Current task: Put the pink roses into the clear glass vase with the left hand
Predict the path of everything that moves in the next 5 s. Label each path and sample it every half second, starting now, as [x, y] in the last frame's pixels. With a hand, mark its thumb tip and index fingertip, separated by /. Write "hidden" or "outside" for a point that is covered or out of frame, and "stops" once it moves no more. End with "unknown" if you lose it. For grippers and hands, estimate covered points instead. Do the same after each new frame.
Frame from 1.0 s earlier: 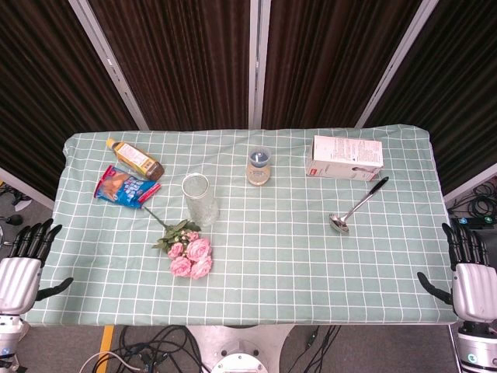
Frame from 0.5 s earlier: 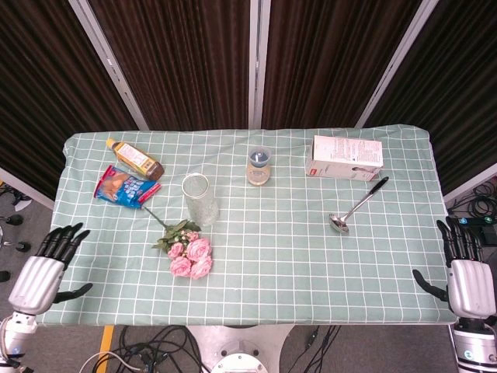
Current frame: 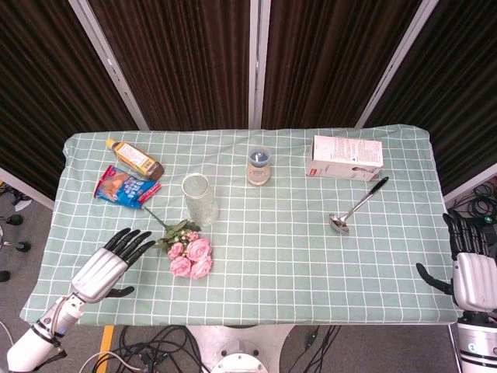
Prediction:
pink rose bouquet: [184, 248] [184, 248] [184, 248] [184, 248] [185, 249] [179, 255] [130, 228] [84, 162] [53, 138] [101, 144] [138, 153]
left robot hand: [134, 289]/[155, 242] [160, 283]/[186, 240] [171, 278]/[201, 236] [175, 275]/[205, 235] [182, 277]/[210, 240] [178, 274]/[199, 245] [130, 249]/[150, 216] [81, 197]/[90, 150] [68, 152]/[84, 113] [99, 151]/[111, 124] [139, 156]/[143, 136]
right robot hand: [418, 264]/[444, 214] [415, 263]/[440, 212] [413, 264]/[437, 215] [406, 265]/[427, 216] [402, 266]/[420, 217] [405, 267]/[425, 218] [407, 264]/[427, 215] [402, 264]/[422, 215] [400, 265]/[417, 217] [400, 265]/[418, 217] [403, 265]/[422, 217]

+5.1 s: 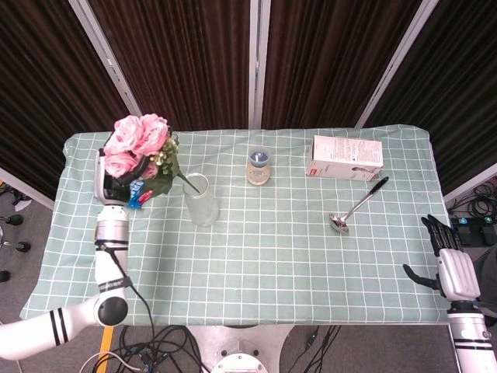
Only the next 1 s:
pink rose bouquet: [144, 155] [173, 174] [179, 177]
left robot hand: [147, 158]/[149, 138] [175, 187]/[161, 145] [163, 196]/[137, 142]

